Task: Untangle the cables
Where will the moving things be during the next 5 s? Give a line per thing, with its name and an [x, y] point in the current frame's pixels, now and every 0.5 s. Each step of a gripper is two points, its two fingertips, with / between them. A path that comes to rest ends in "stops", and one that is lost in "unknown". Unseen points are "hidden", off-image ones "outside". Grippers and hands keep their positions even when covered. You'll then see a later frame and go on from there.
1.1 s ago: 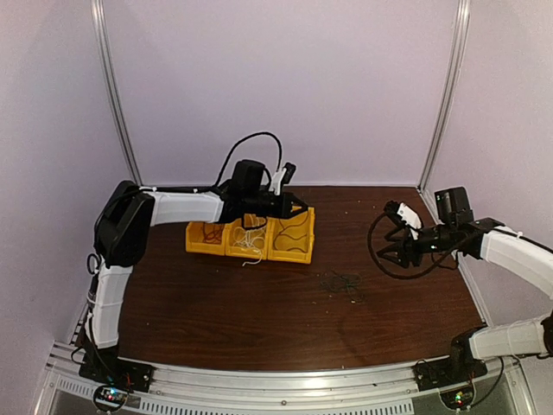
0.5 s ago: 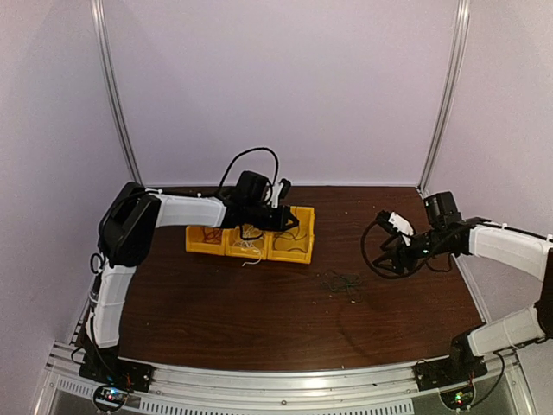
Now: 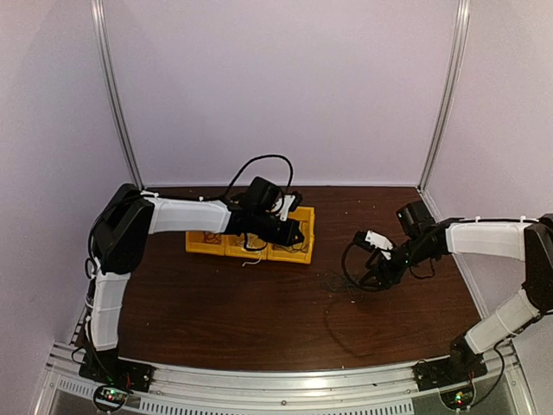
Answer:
thin green cable: [342, 284] [342, 284] [342, 274] [342, 263] [339, 261] [342, 249] [353, 223] [371, 195] [378, 199] [368, 222] [339, 200]
robot's left gripper: [302, 239]/[302, 239] [290, 236]/[299, 237] [282, 204]/[295, 207] [308, 222]/[316, 237] [335, 230]/[340, 240] [345, 226]/[348, 229] [349, 229]/[353, 230] [343, 245]/[347, 246] [323, 275]/[330, 279] [312, 255]/[318, 266] [268, 230]/[282, 235]
robot's right gripper: [361, 284]/[366, 267] [357, 285]/[362, 271] [356, 277]/[356, 277] [357, 231]/[357, 231] [356, 234]/[356, 234] [354, 230]/[354, 230] [356, 195]/[356, 195] [394, 145]/[394, 145] [409, 140]/[409, 140] [392, 181]/[392, 181] [353, 162]/[353, 162]

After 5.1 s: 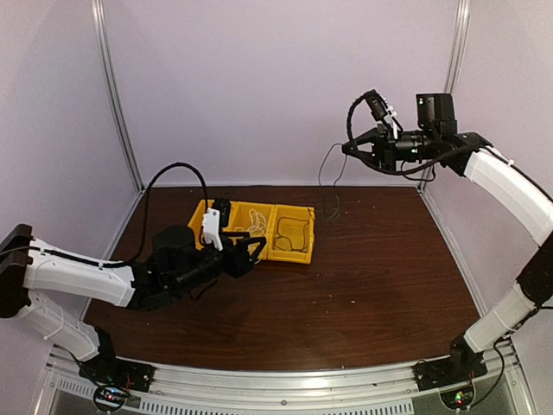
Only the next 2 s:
thin green cable: [328, 189] [299, 196] [291, 216] [292, 235] [293, 235]
robot's left gripper: [248, 235]/[264, 239] [208, 233]/[228, 237] [194, 236]/[216, 239] [189, 239]/[211, 241] [185, 233]/[211, 235]
robot's right gripper: [343, 150]/[343, 150] [308, 151]/[308, 151] [299, 184]/[299, 184] [295, 214]/[295, 214] [296, 226]/[302, 214]

